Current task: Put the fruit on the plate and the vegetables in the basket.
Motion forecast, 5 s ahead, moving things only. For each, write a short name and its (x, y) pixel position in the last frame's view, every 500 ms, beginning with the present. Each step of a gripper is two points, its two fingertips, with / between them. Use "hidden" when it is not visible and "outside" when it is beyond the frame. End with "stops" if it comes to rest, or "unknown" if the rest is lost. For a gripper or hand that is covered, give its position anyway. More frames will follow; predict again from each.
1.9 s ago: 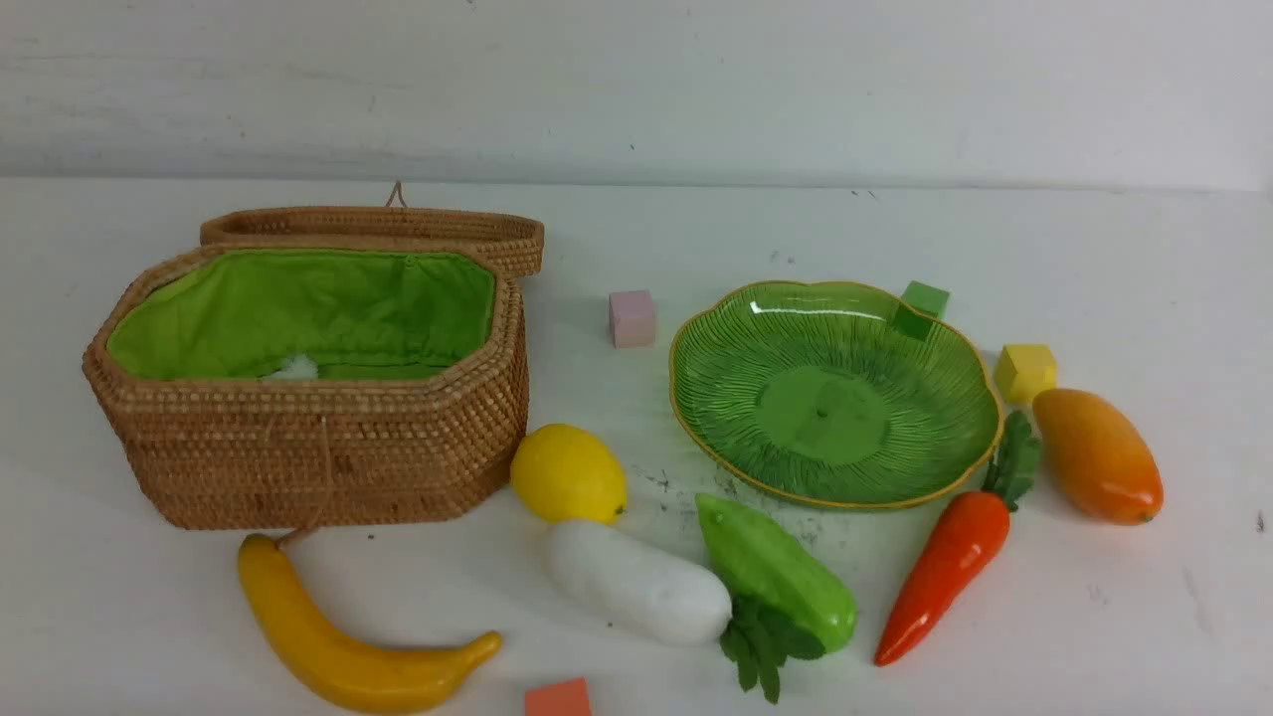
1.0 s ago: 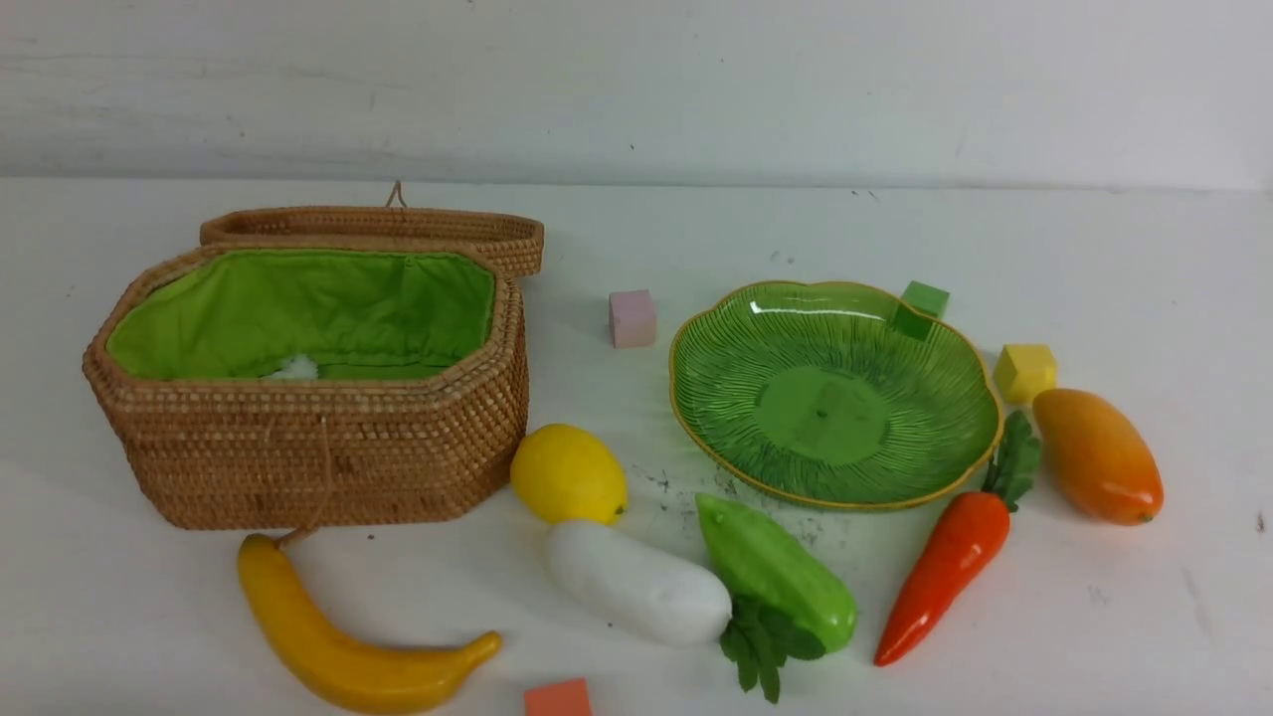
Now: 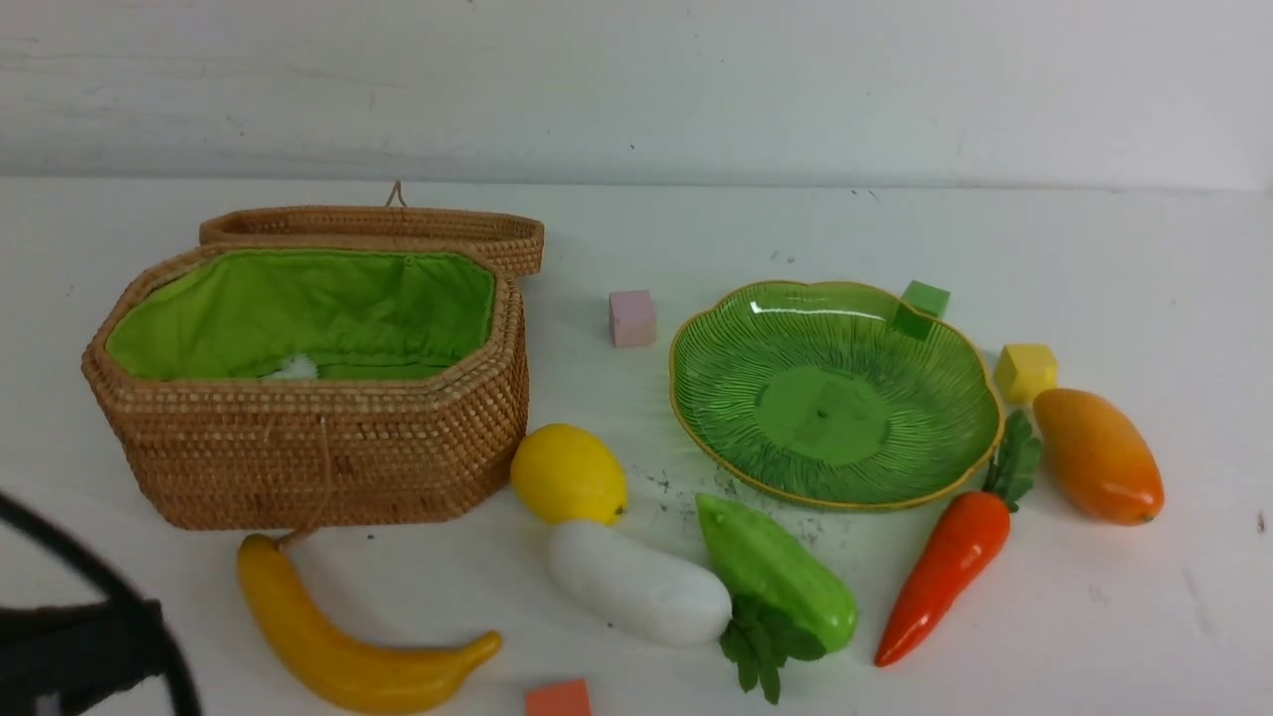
yellow banana: (346, 648) (346, 648) (346, 648) (339, 644) (333, 640) (342, 622) (683, 394) (822, 386) (831, 410) (826, 425) (825, 428)
robot's left gripper: (138, 649)/(138, 649) (268, 625)/(268, 625) (267, 697)/(267, 697) (370, 661)/outside (391, 640)/outside (386, 654)/(380, 714) (753, 366)/(776, 426) (892, 373)/(911, 418) (887, 350)/(928, 431) (775, 274)/(775, 274) (617, 542)/(618, 561)

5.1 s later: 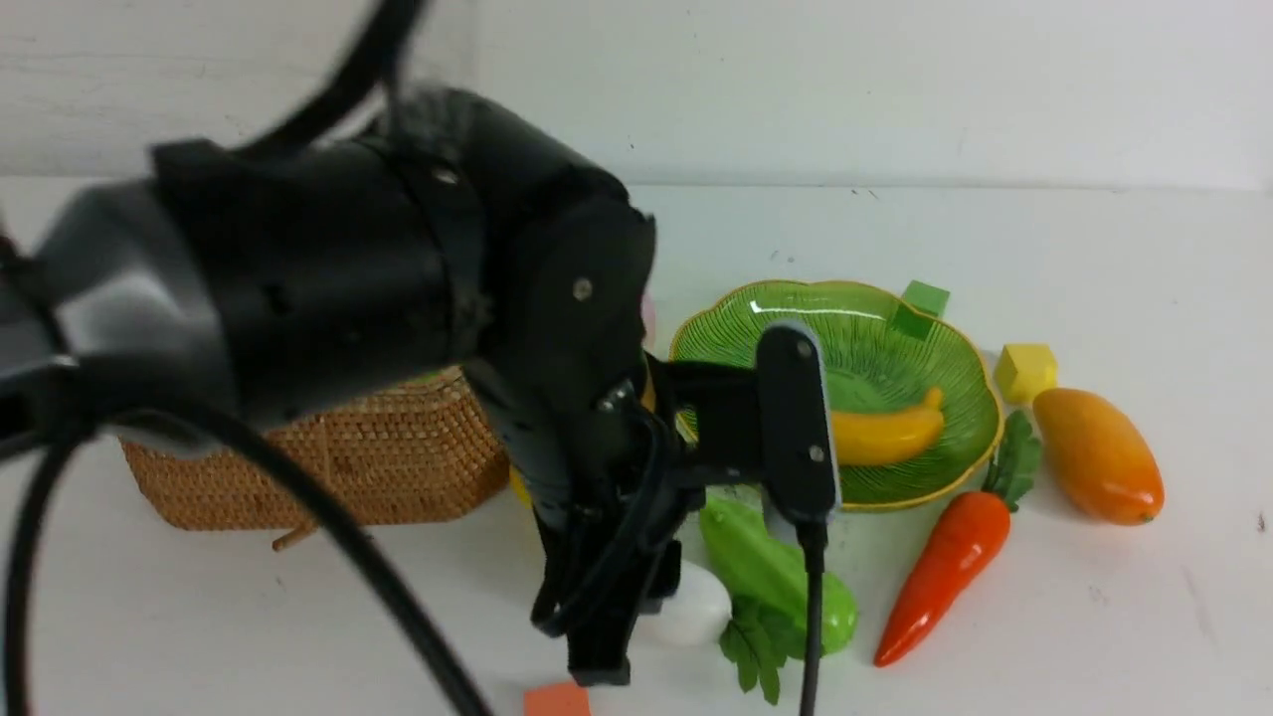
white radish with green leaves: (670, 601) (670, 601) (658, 580) (599, 471) (424, 298) (306, 241) (274, 356) (239, 362) (239, 362) hidden hidden
robot's left gripper: (637, 553)/(637, 594) (671, 540)/(656, 643) (661, 569)/(649, 645) (622, 451)/(614, 540) (386, 181)/(402, 279) (282, 205)/(316, 286) (284, 199)/(326, 295) (463, 330)/(468, 337) (629, 507)/(634, 512) (575, 534)/(662, 565) (572, 509)/(650, 524)

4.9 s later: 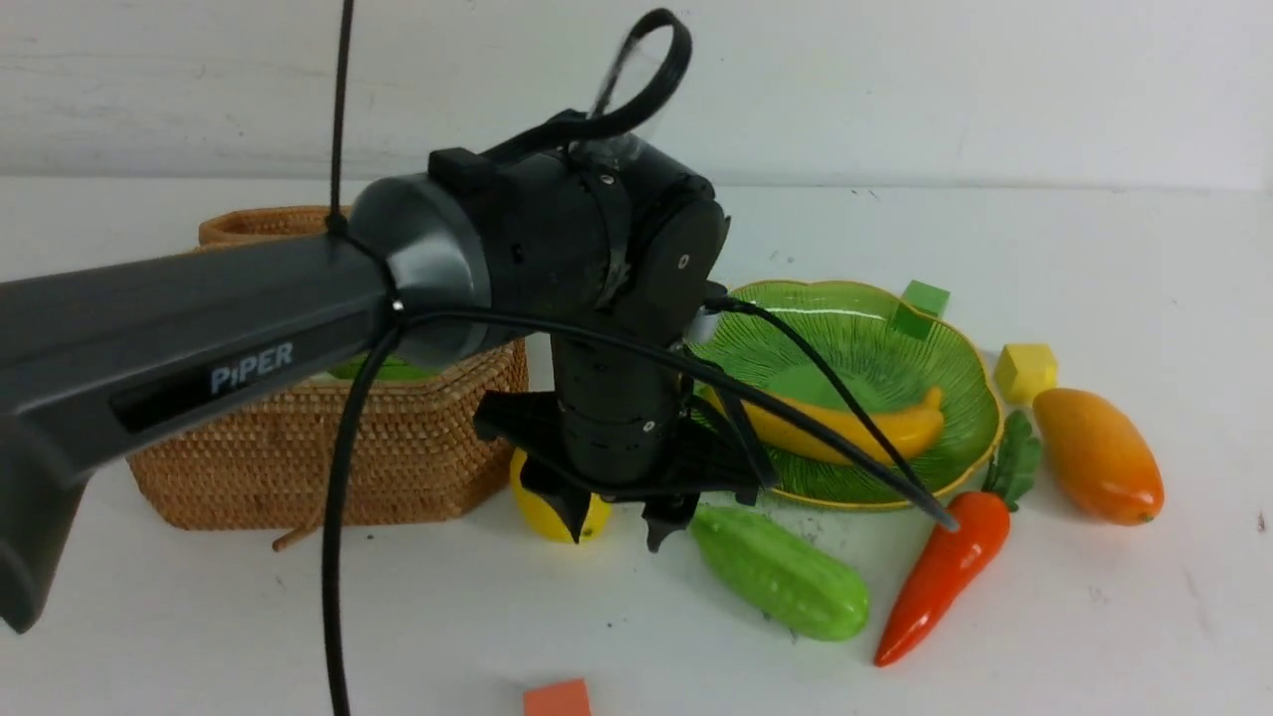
yellow lemon: (563, 483) (563, 483) (569, 473) (571, 468) (574, 466) (577, 465) (577, 465) (583, 464) (593, 462) (609, 457) (623, 452)
robot's left gripper: (586, 522)/(654, 538) (511, 494)/(612, 503) (531, 479)/(626, 486) (532, 493)/(622, 501) (519, 532)/(617, 550) (568, 447)/(662, 459) (554, 447)/(644, 471) (552, 429)/(638, 458) (556, 455)/(641, 481) (573, 459)/(659, 481) (588, 459)/(673, 479)

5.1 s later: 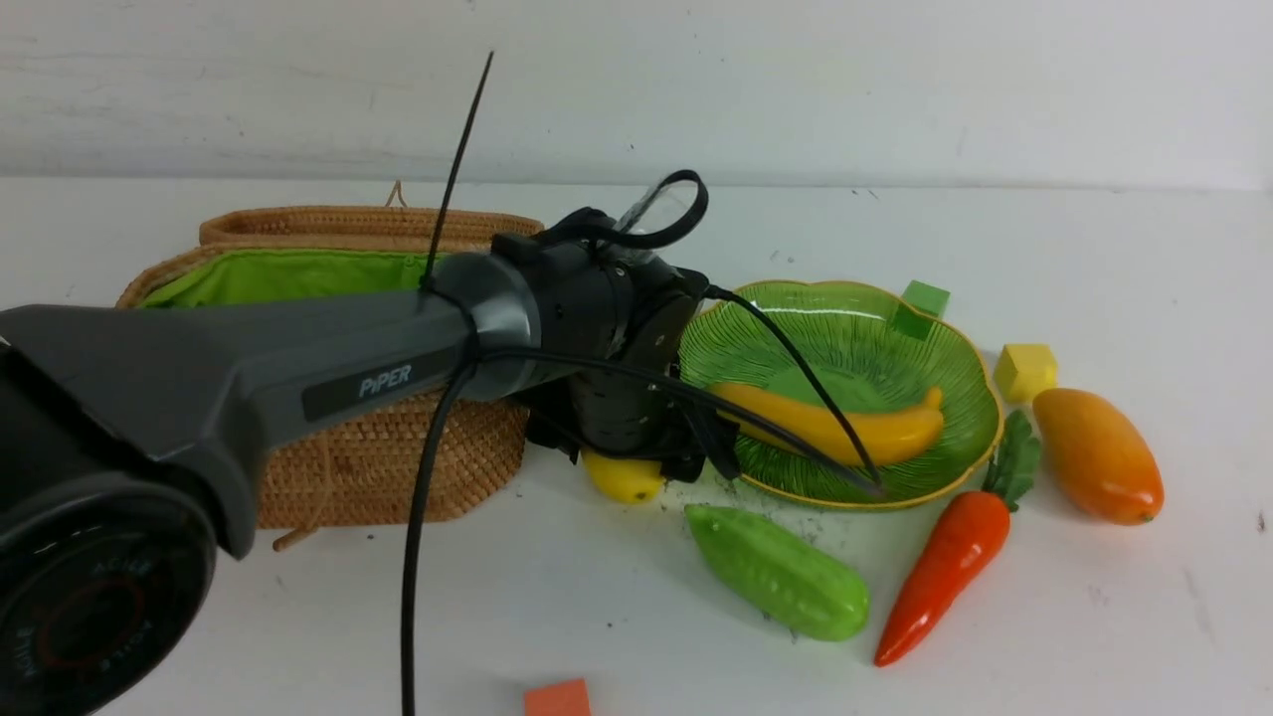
yellow lemon: (625, 452) (615, 459) hidden (575, 374) (612, 368) (594, 374) (593, 374) (593, 374) (596, 378) (584, 389) (578, 397)
robot's left gripper: (589, 458)/(674, 478) (579, 480)/(659, 497) (596, 513)/(596, 513) (622, 422)/(622, 422) (661, 290)/(661, 290) (619, 344)/(635, 353) (591, 273)/(665, 313) (576, 309)/(646, 344) (579, 309)/(646, 347) (580, 334)/(643, 375) (562, 337)/(635, 377)

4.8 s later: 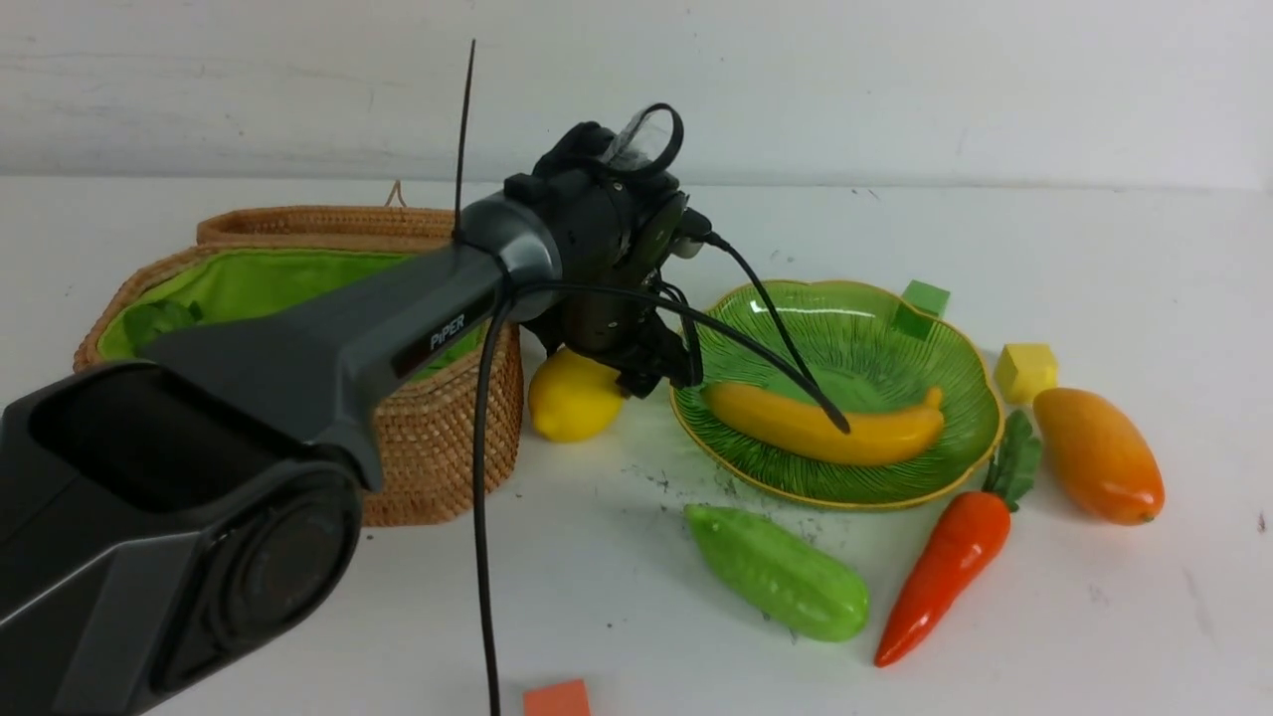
yellow lemon: (577, 396) (582, 399) (584, 398) (589, 372) (745, 291) (806, 334) (820, 320) (863, 346) (887, 361) stops
robot's left gripper: (564, 344)/(631, 384) (569, 346)/(643, 383) (574, 362)/(640, 395) (577, 338)/(644, 370) (705, 230)/(779, 263) (804, 277)/(879, 311) (812, 208)/(888, 230) (531, 36)/(531, 36) (155, 536)/(155, 536) (194, 590)/(194, 590) (192, 604)/(192, 604)
robot's right gripper: outside outside outside outside outside outside outside (1236, 496)/outside (887, 482)/(919, 461) (777, 577)/(814, 526) (757, 597)/(809, 528)

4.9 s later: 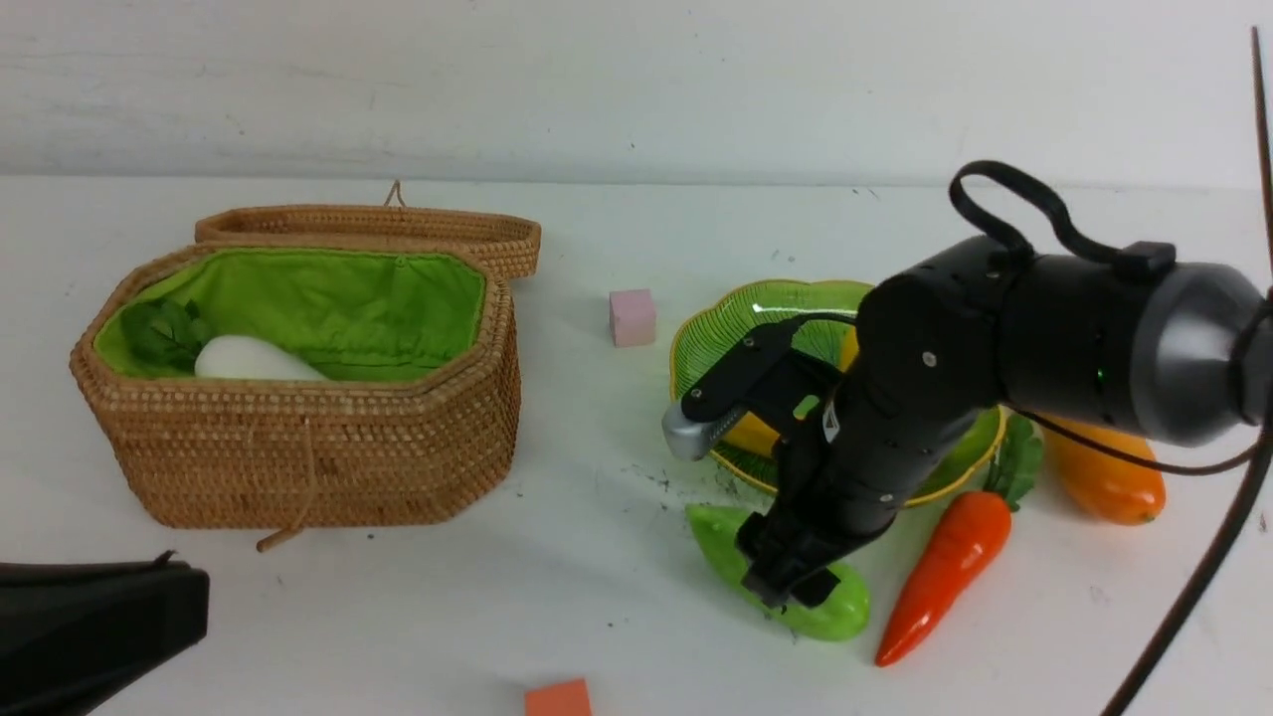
green bitter gourd: (782, 571) (778, 574) (719, 506) (515, 296) (345, 220) (368, 378) stops
robot's left gripper: (194, 596)/(194, 596) (191, 605)/(191, 605) (176, 607)/(176, 607) (37, 453)/(38, 454) outside (4, 437)/(5, 437) (148, 584)/(149, 585) (167, 608)/(169, 609) (185, 628)/(187, 630) (189, 657)/(190, 658) (185, 674)/(186, 676)
robot's right gripper: (761, 595)/(813, 524) (751, 624)/(800, 556) (753, 626)/(790, 576) (433, 234)/(495, 191) (306, 253)/(378, 189) (401, 167)/(450, 127) (808, 187)/(808, 187) (1134, 530)/(1143, 530) (930, 540)/(1026, 563) (894, 571)/(969, 593) (910, 582)/(961, 601)

